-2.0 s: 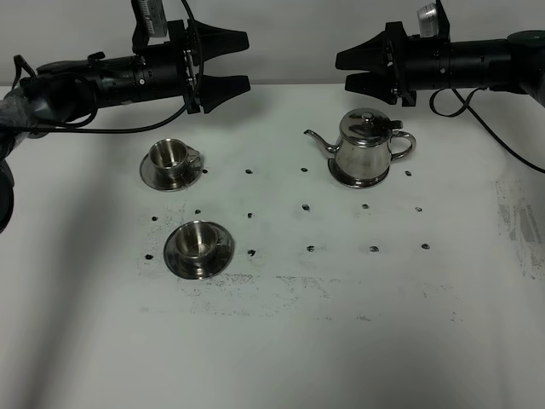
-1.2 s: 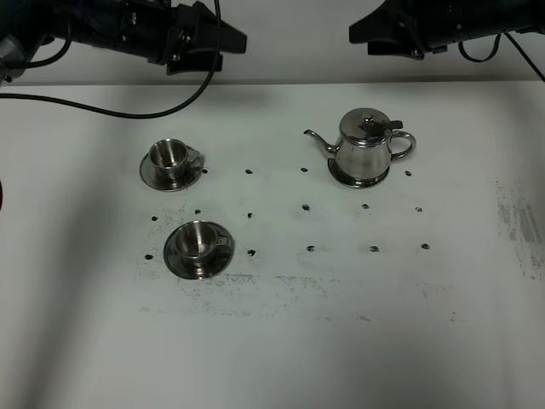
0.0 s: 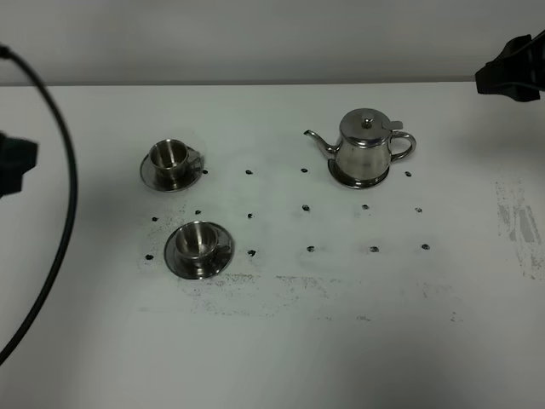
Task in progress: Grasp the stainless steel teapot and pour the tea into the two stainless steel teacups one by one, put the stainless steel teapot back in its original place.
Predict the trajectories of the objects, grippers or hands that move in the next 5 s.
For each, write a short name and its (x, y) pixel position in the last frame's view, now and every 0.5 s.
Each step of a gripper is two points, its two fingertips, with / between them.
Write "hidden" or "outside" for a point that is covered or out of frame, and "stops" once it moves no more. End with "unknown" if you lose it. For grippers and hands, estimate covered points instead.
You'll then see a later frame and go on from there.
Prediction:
right gripper: (477, 83)/(513, 93) (469, 96)/(506, 108) (448, 103)/(486, 115) (436, 104)/(472, 117) (433, 97)/(464, 108) (428, 91)/(456, 101) (399, 118)/(427, 125) (388, 115)/(415, 121) (388, 137)/(416, 143) (389, 157)/(407, 167) (381, 160)/(395, 173)

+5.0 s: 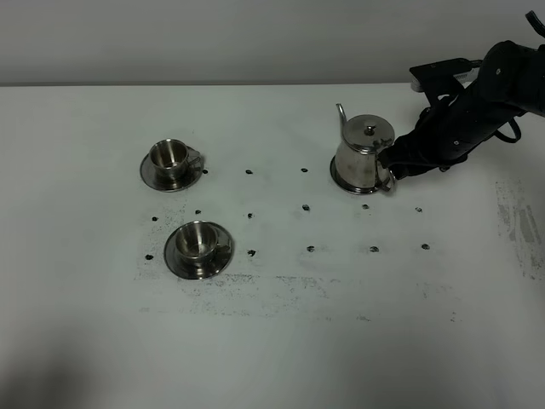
stainless steel teapot: (364, 152) (364, 152) (364, 152) (364, 152) (364, 152) (364, 150) (362, 148) (351, 143) (315, 127) (267, 120) (237, 128)
right gripper: (381, 160)/(394, 174) (392, 161)/(407, 176) (359, 134)/(382, 151) (341, 140)/(370, 158) (339, 151)/(370, 167) (338, 155)/(370, 169) (339, 163)/(377, 176) (342, 164)/(374, 173) (335, 154)/(349, 154) (304, 143)/(312, 139) (275, 145)/(278, 138)

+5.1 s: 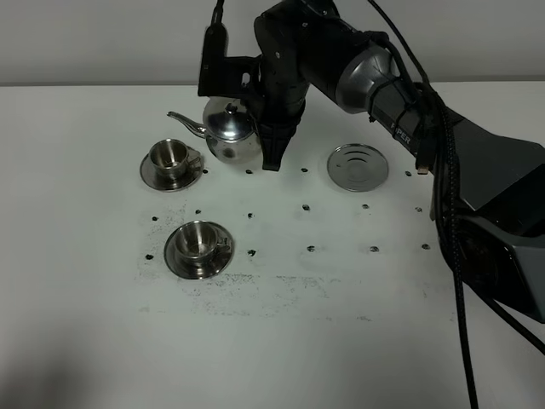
stainless steel teapot: (232, 130) (237, 125) (235, 121) (229, 118) (227, 119) (227, 119) (227, 118) (227, 117) (227, 116) (224, 114) (220, 111)
right gripper: (270, 145)/(272, 138) (274, 135)/(275, 128) (270, 126)/(272, 119) (262, 117)/(264, 111) (258, 112)/(260, 106) (255, 106)/(257, 99) (254, 103)/(255, 97) (252, 101)/(254, 95) (251, 100)/(253, 93) (249, 98)/(251, 91) (245, 94)/(247, 87)

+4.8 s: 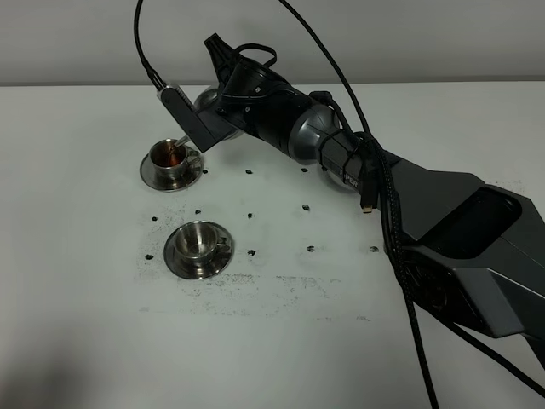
stainless steel teapot: (221, 112) (219, 109) (219, 107) (220, 106) (220, 106) (219, 105) (217, 106) (223, 110) (228, 117) (241, 147) (228, 174)
right gripper: (246, 95)/(248, 89) (244, 91)/(245, 84) (243, 89)/(245, 82) (243, 87)/(244, 80) (243, 87)/(244, 80) (242, 86)/(243, 79) (241, 88)/(243, 81) (253, 102)/(255, 95) (267, 124)/(269, 117) (282, 167)/(286, 161) (265, 195)/(270, 188)

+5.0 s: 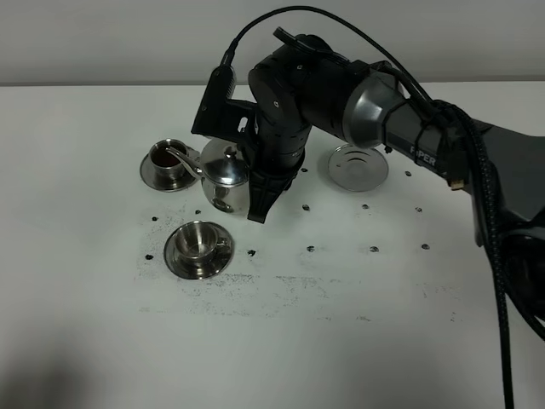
stainless steel teapot: (229, 175) (218, 167) (220, 177) (218, 165) (245, 190) (272, 203) (270, 199) (261, 195) (255, 199) (245, 189) (244, 188)
right gripper: (267, 196)/(271, 189) (254, 188)/(258, 181) (255, 197)/(259, 190) (255, 186)/(259, 179) (287, 209)/(290, 201) (312, 208)/(314, 200) (307, 197)/(308, 189) (295, 186)/(297, 178) (285, 183)/(287, 176) (272, 169)/(273, 161) (269, 166)/(270, 158)

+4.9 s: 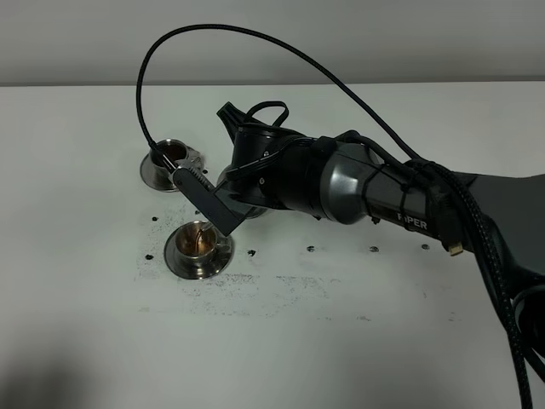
stainless steel teapot: (244, 188) (244, 185) (244, 183) (242, 181) (239, 179) (238, 177) (238, 177) (238, 177) (241, 180) (243, 183) (249, 224)
right gripper: (269, 167)/(271, 159) (267, 162)/(268, 154) (265, 158)/(267, 151) (262, 156)/(263, 148) (258, 154)/(260, 146) (256, 152)/(258, 144) (256, 152)/(258, 144) (256, 152)/(258, 144) (263, 158)/(265, 150) (278, 176)/(280, 169) (292, 241)/(296, 233)

